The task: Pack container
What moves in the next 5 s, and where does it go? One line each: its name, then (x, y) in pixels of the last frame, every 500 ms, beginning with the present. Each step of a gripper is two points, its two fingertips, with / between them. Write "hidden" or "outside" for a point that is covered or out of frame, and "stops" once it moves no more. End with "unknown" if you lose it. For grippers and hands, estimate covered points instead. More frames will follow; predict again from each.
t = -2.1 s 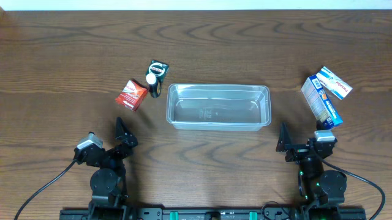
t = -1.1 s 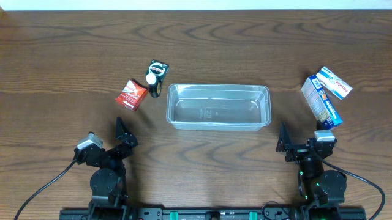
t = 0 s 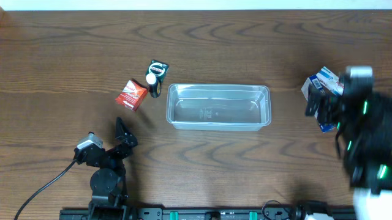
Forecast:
blue Kool Fever box: (322, 103) (322, 103) (322, 103) (322, 103) (321, 103) (321, 102) (303, 80) (256, 72) (232, 87) (230, 94) (229, 99)
robot's right gripper: (310, 87)/(350, 86) (304, 85)/(339, 84) (316, 96)/(347, 97) (312, 100)/(336, 101) (317, 102)/(327, 102) (322, 102)/(322, 102) (320, 69)/(320, 69) (245, 77)/(245, 77) (239, 90)/(239, 90) (230, 93)/(230, 93) (231, 102)/(231, 102)

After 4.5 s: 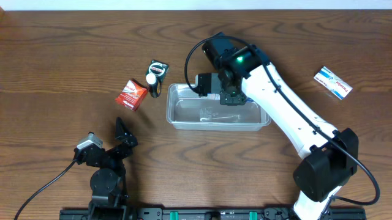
blue Kool Fever box: (230, 94) (229, 99) (228, 104) (228, 107) (228, 109) stops
robot's right gripper: (231, 93)/(231, 93) (231, 102)/(231, 102) (231, 105)/(231, 105) (231, 106)/(231, 106) (230, 113)/(230, 113) (228, 106)/(228, 106) (228, 104)/(228, 104) (228, 105)/(228, 103) (229, 108)/(228, 101) (229, 112)/(229, 102) (226, 117)/(225, 106)

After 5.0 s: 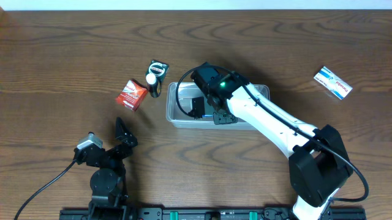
white Panadol box: (333, 83) (333, 83) (333, 83) (333, 83) (333, 83) (333, 83) (333, 83) (332, 83) (329, 83) (306, 86) (251, 87)
robot's right gripper: (226, 117)/(225, 106) (219, 106)/(220, 81) (262, 54)/(294, 31) (321, 55)/(353, 60) (314, 75)/(341, 70) (323, 80)/(350, 74) (320, 87)/(344, 81) (320, 88)/(339, 81) (324, 85)/(334, 83) (318, 77)/(328, 76) (266, 66)/(276, 53)

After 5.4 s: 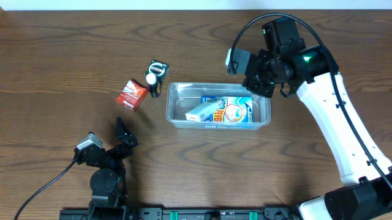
white Panadol box: (204, 111) (191, 113) (191, 113) (191, 114) (191, 114) (191, 114) (191, 114) (190, 114) (190, 114) (197, 111) (221, 113)
robot's right gripper: (243, 85)/(247, 72) (237, 86)/(241, 75) (206, 103)/(211, 88) (198, 103)/(212, 93) (198, 107)/(216, 99) (193, 113)/(212, 109) (194, 111)/(210, 111) (200, 110)/(205, 111) (201, 111)/(203, 111) (211, 106)/(213, 106) (233, 109)/(234, 109)

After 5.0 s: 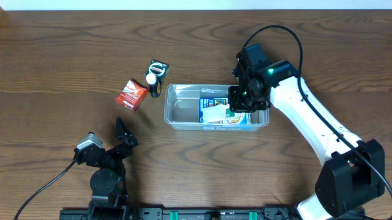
white Panadol box: (221, 113) (229, 113) (232, 116) stops
robot's left gripper: (92, 132)/(118, 119) (92, 132)/(118, 119) (92, 132)/(118, 119) (92, 132)/(118, 119) (92, 132)/(118, 119) (92, 132)/(118, 119) (92, 132)/(118, 119) (95, 131)/(121, 119) (107, 113)/(139, 109) (127, 112)/(155, 118) (119, 100)/(146, 108)
robot's right gripper: (233, 109)/(234, 109) (238, 109)/(241, 109) (236, 109)/(248, 109) (244, 102)/(261, 102) (305, 72)/(338, 83) (323, 72)/(355, 88) stops

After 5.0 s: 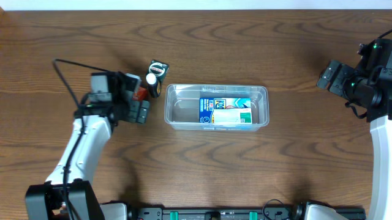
small red box: (131, 95) (131, 95) (131, 95) (131, 95) (131, 95) (131, 95) (130, 95) (129, 95) (127, 94) (144, 86) (162, 78)
robot's left gripper: (119, 100)/(146, 108) (109, 83)/(137, 88) (117, 94)/(141, 100) (118, 94)/(141, 102) (118, 93)/(141, 101) (119, 93)/(141, 101) (120, 97)/(140, 101) (120, 99)/(138, 97) (120, 103)/(138, 101) (120, 83)/(140, 80) (174, 90)/(193, 93)

